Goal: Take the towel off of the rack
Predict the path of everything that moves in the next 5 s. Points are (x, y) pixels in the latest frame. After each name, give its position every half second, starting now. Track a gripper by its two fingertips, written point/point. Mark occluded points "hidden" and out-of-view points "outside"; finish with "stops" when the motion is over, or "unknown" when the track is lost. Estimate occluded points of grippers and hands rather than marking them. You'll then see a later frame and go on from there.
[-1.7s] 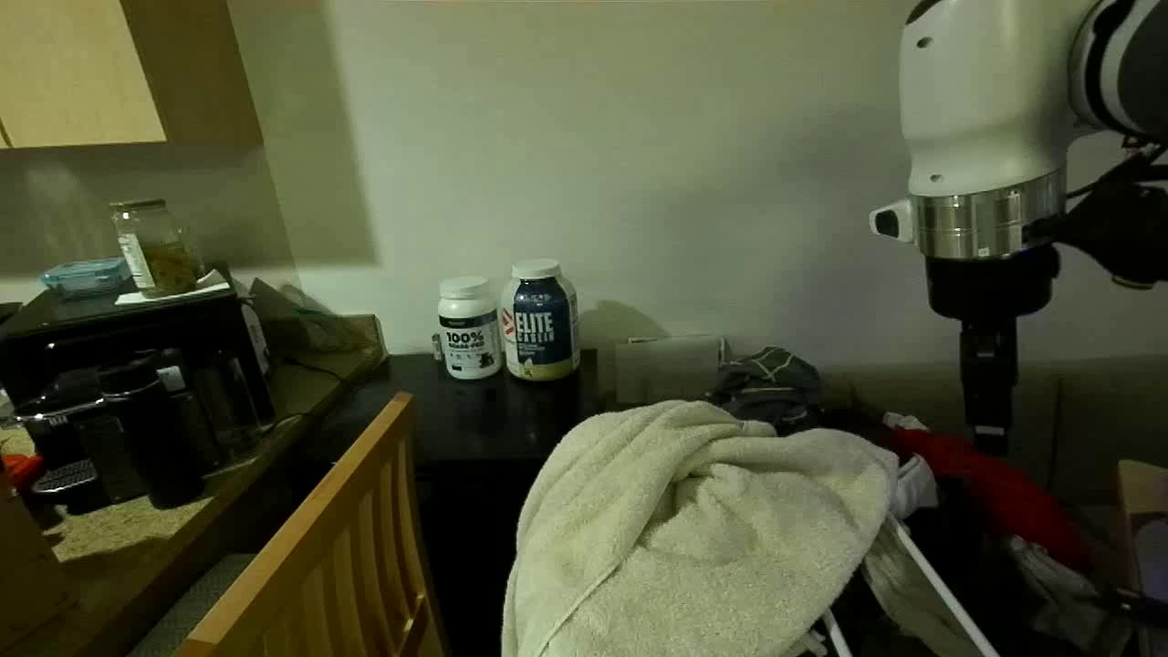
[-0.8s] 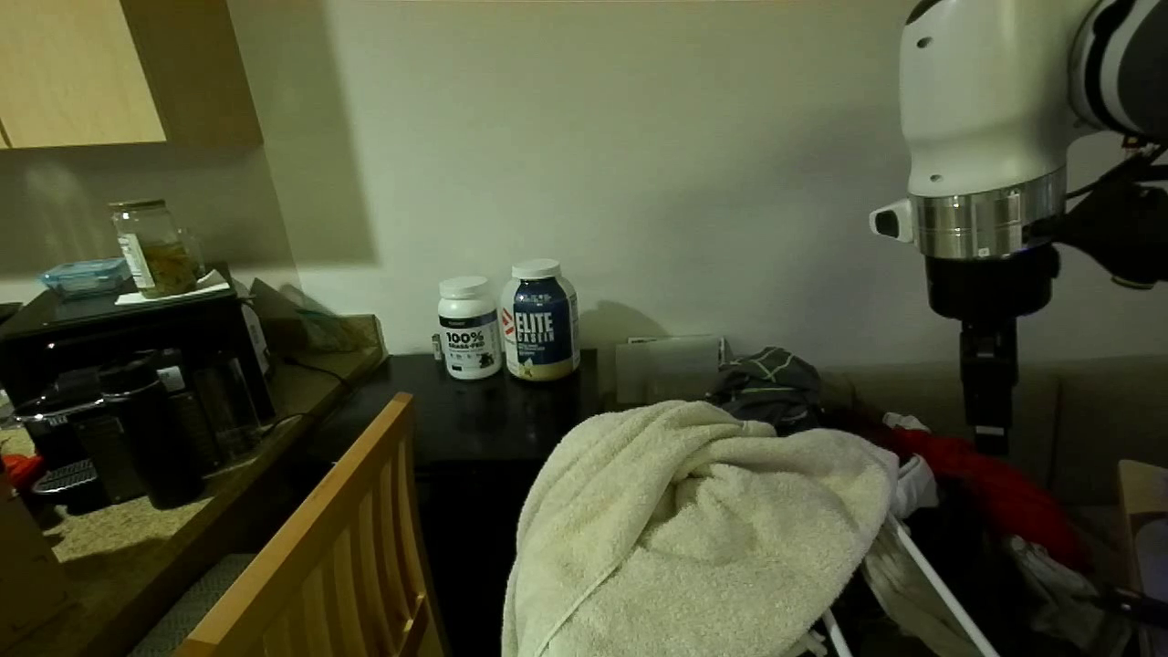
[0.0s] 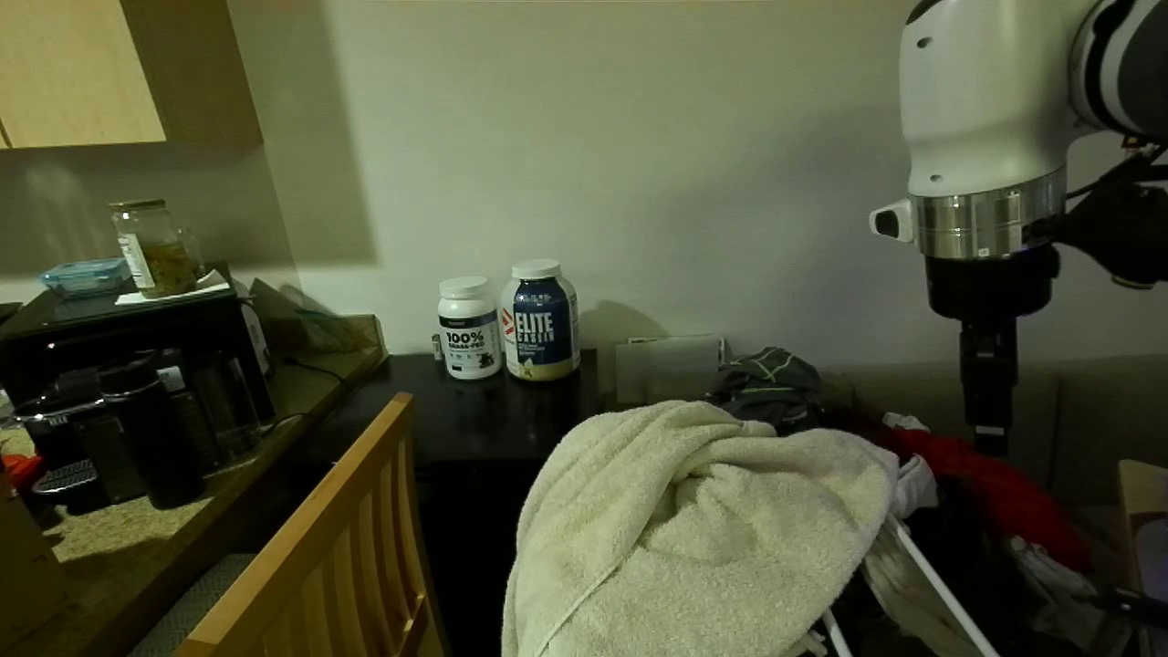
gripper: (993, 389)/(990, 447) (990, 388)/(988, 446) (905, 374)/(897, 428) (749, 389)/(728, 436) (633, 419)/(616, 469) (606, 407)/(602, 456) (644, 373)/(641, 416) (649, 389)/(635, 435) (659, 403)/(641, 449) (660, 418)/(651, 441) (656, 427)/(655, 430)

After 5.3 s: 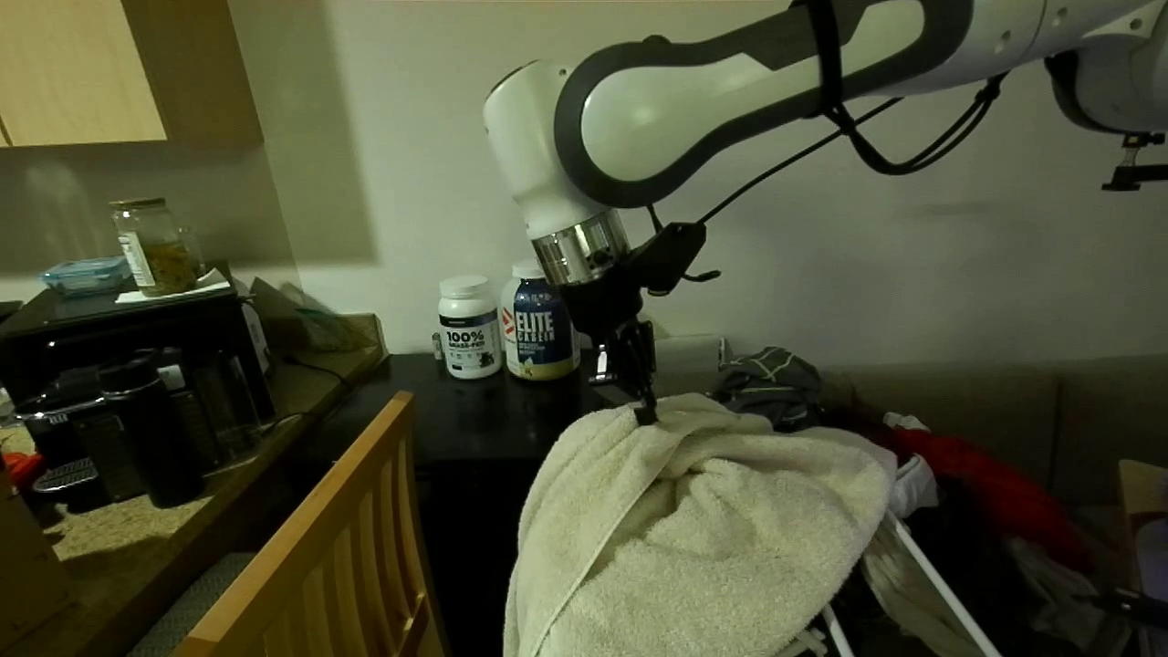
cream towel: (694, 533) (690, 521) (690, 509) (693, 502) (699, 499) (711, 495) (721, 487) (727, 475) (734, 469) (728, 465) (721, 462)
gripper: (652, 418)/(651, 420) (647, 362)/(646, 364) (664, 315)/(663, 316) (683, 297)/(682, 298) (705, 280)/(704, 281) (723, 253)/(722, 253) (735, 218)/(733, 218) (753, 192)/(752, 192) (771, 191)/(769, 191) (777, 187)/(775, 188) (790, 176)/(787, 176)

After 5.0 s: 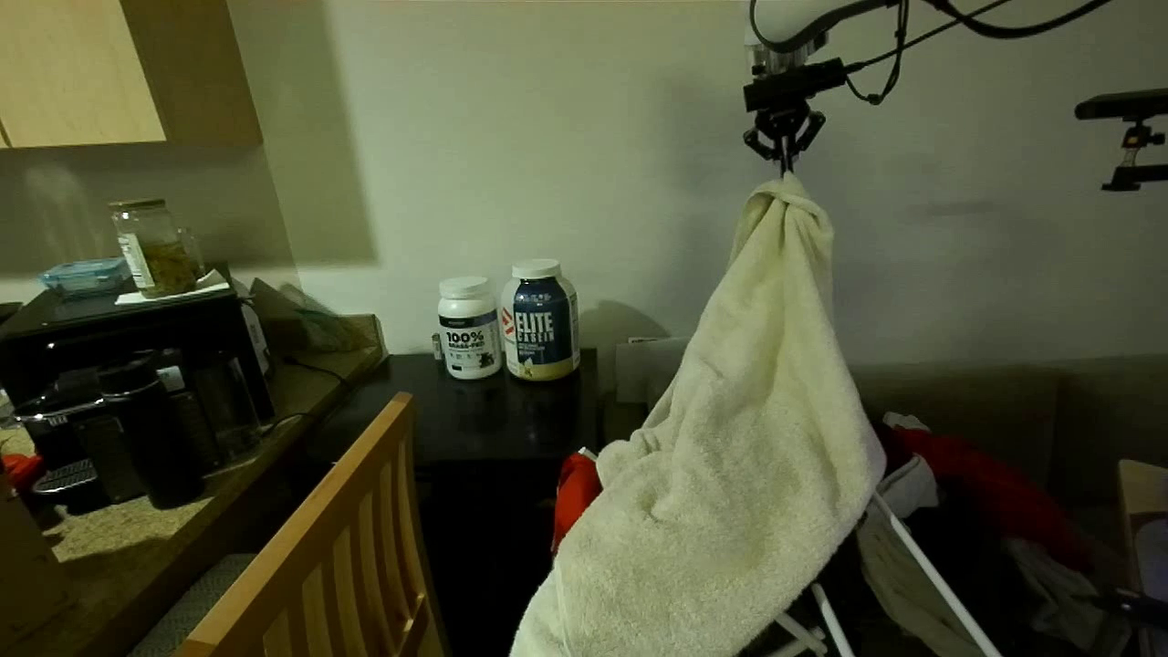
cream towel: (721, 462) (721, 459) (723, 455) (729, 447) (749, 420) (768, 397) (783, 387) (803, 383) (830, 403) (811, 451) (801, 495)
gripper: (790, 176)/(787, 176) (816, 170)/(813, 171) (826, 173)/(823, 174) (837, 169)/(834, 170) (860, 175)/(858, 176) (889, 180)/(886, 181) (905, 186)/(902, 187) (926, 190)/(924, 191) (939, 198)/(937, 198) (916, 198)/(911, 199) (869, 191)/(841, 198)

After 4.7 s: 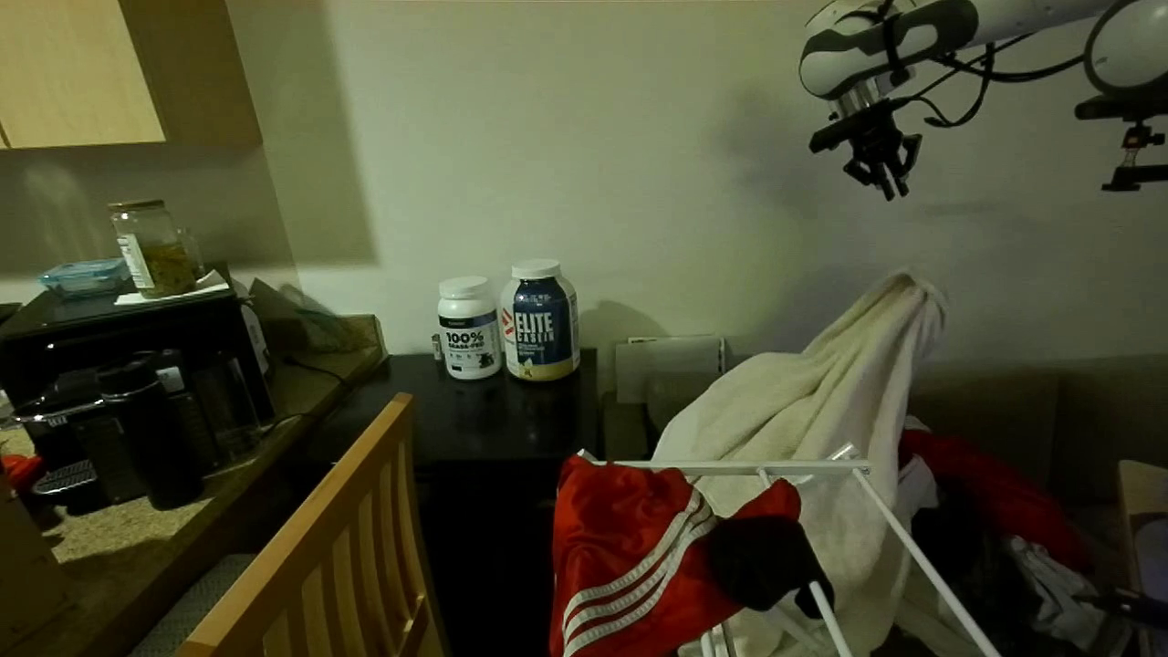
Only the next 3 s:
cream towel: (807, 476) (798, 504) stops
gripper: (905, 194)/(893, 198) (840, 193)/(805, 201) (735, 213)/(682, 225) (652, 273)/(589, 289) (636, 328)/(576, 357) stops

